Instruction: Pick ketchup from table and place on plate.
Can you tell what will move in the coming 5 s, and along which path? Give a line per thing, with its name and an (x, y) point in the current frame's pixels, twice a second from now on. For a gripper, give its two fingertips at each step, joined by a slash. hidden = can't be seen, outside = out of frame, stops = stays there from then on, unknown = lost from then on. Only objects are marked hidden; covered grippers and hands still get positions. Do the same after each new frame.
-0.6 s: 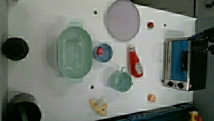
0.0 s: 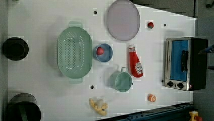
red ketchup bottle: (135, 63) (135, 63) (135, 63) (135, 63) (136, 63) (136, 61) (138, 61) (146, 57) (156, 39) (153, 23) (139, 23)
black robot gripper: (199, 53)/(207, 68) (179, 56)/(187, 64) (158, 59)/(166, 60) (144, 65)/(153, 64) (134, 70)/(145, 68) (129, 71)/(140, 69) (131, 71)/(142, 69) (139, 68)/(149, 66) (148, 51)/(159, 49) (144, 34)/(156, 32) (131, 33)/(142, 31)

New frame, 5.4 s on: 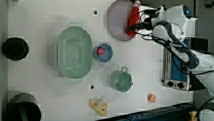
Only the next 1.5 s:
red ketchup bottle: (133, 21) (132, 17) stops
black robot gripper: (126, 30)/(136, 29) (126, 26)/(137, 24) (143, 21)/(155, 23) (174, 16)/(185, 24)

